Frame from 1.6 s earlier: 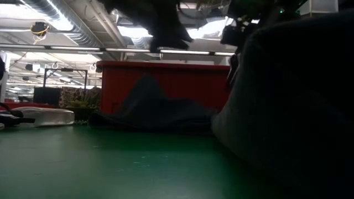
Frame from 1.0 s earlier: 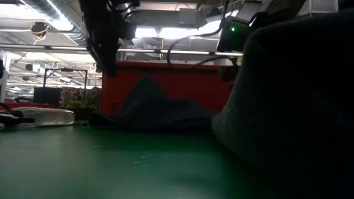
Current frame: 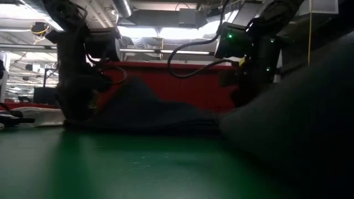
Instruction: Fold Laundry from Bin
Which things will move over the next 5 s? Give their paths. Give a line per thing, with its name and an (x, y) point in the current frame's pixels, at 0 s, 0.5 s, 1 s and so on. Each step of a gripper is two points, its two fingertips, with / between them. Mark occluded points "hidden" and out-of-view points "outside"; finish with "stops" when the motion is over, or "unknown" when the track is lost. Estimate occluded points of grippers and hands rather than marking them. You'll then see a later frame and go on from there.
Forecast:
dark blue jeans: (249, 119) (243, 121) (238, 123) (232, 124) (232, 124) (232, 124) (233, 124) (235, 125) stops
left gripper: (75, 123)/(81, 123) (89, 105)/(96, 104) (104, 87)/(110, 85) (119, 69)/(124, 67) (121, 69)/(126, 67) (121, 70)/(126, 68) (121, 70)/(126, 68) (125, 89)/(130, 88) (127, 107)/(132, 106) (119, 114)/(125, 114) (116, 113)/(121, 113)
right gripper: (239, 115)/(247, 115) (233, 110)/(241, 112) (227, 105)/(236, 109) (221, 100)/(231, 106) (205, 98)/(211, 102) (210, 118)/(217, 119) (217, 114)/(222, 116) (225, 114)/(230, 115) (232, 113)/(238, 113) (237, 113)/(243, 114) (242, 113)/(248, 114)

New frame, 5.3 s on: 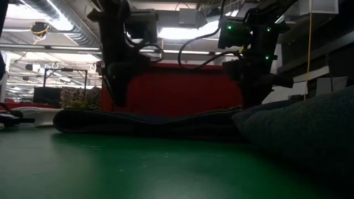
left gripper: (118, 107)/(123, 106) (106, 106)/(112, 105) (99, 115)/(106, 115) (76, 125)/(84, 125) (91, 104)/(98, 103) (111, 107)/(117, 107) (93, 122)/(99, 122) (98, 111)/(105, 111) (106, 99)/(112, 98) (103, 78)/(109, 76) (92, 56)/(98, 52)
right gripper: (244, 113)/(250, 113) (245, 111)/(252, 112) (226, 112)/(233, 113) (233, 121)/(240, 122) (223, 101)/(229, 104) (204, 94)/(209, 97) (213, 117)/(219, 118) (219, 106)/(226, 107) (226, 91)/(233, 92) (247, 76)/(254, 78) (274, 71)/(280, 76)

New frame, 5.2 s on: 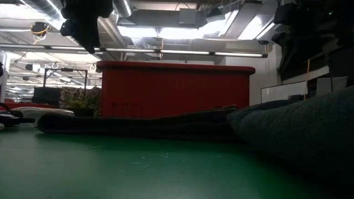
dark blue jeans: (233, 128) (233, 128) (233, 128) (233, 128) (234, 127) (236, 126) (237, 123) (237, 120) (236, 117) (240, 114) (249, 111)
left gripper: (91, 54)/(98, 48) (80, 71)/(92, 65) (70, 114)/(82, 116) (64, 123)/(83, 123) (74, 120)/(85, 119) (85, 108)/(93, 105) (87, 97)/(95, 93) (89, 87)/(96, 82) (93, 77)/(100, 72) (113, 60)/(120, 55) (155, 32)/(161, 28)
right gripper: (278, 74)/(284, 80) (274, 77)/(285, 80) (277, 79)/(295, 79) (277, 79)/(295, 79) (277, 79)/(295, 79) (276, 83)/(295, 82) (265, 98)/(283, 98) (251, 110)/(268, 112) (232, 104)/(246, 106) (236, 77)/(249, 79) (256, 40)/(270, 39)

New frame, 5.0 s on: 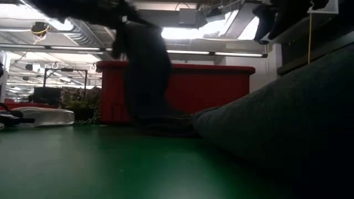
dark blue jeans: (249, 111) (263, 113) (277, 116) (282, 118) stops
left gripper: (155, 32)/(161, 28) (209, 50)/(215, 46) (263, 68)/(268, 64) (283, 81)/(292, 75) (282, 82)/(296, 74) (255, 57)/(266, 52) (226, 54)/(232, 52) (220, 62)/(226, 60) (220, 63)/(226, 61) (218, 65)/(224, 62) (217, 65)/(224, 63)
right gripper: (256, 40)/(270, 39) (263, 40)/(282, 36) (271, 40)/(294, 33) (277, 41)/(301, 34) (281, 45)/(304, 39) (295, 54)/(317, 49) (309, 75)/(330, 73) (308, 92)/(330, 92) (304, 98)/(324, 98) (299, 101)/(311, 101) (300, 98)/(307, 98)

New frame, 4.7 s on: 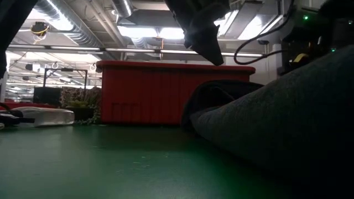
left gripper: (217, 66)/(223, 63) (217, 65)/(224, 62) (220, 63)/(227, 60) (223, 64)/(230, 61) (227, 70)/(234, 66) (227, 81)/(235, 78) (236, 105)/(243, 102) (245, 114)/(252, 112) (254, 110)/(261, 106) (268, 89)/(277, 84) (237, 85)/(243, 83)
right gripper: (296, 102)/(304, 102) (302, 95)/(309, 95) (310, 88)/(317, 88) (315, 88)/(321, 88) (323, 84)/(329, 84) (327, 80)/(334, 80) (324, 85)/(331, 85) (323, 86)/(331, 86) (320, 82)/(334, 83) (314, 67)/(329, 69) (305, 63)/(311, 64)

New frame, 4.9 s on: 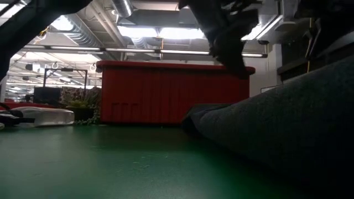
left gripper: (243, 80)/(248, 77) (216, 109)/(222, 107) (206, 117)/(212, 116) (212, 105)/(218, 104) (240, 99)/(246, 97) (243, 114)/(249, 112) (240, 116)/(246, 114) (232, 101)/(238, 99) (223, 107)/(229, 106) (216, 107)/(222, 106) (207, 120)/(214, 119)
right gripper: (306, 57)/(313, 58) (300, 87)/(307, 88) (302, 108)/(309, 109) (291, 93)/(298, 94) (288, 98)/(295, 99) (296, 111)/(303, 112) (298, 115)/(305, 116) (293, 111)/(300, 112) (288, 101)/(295, 102) (303, 102)/(311, 103) (340, 113)/(348, 114)

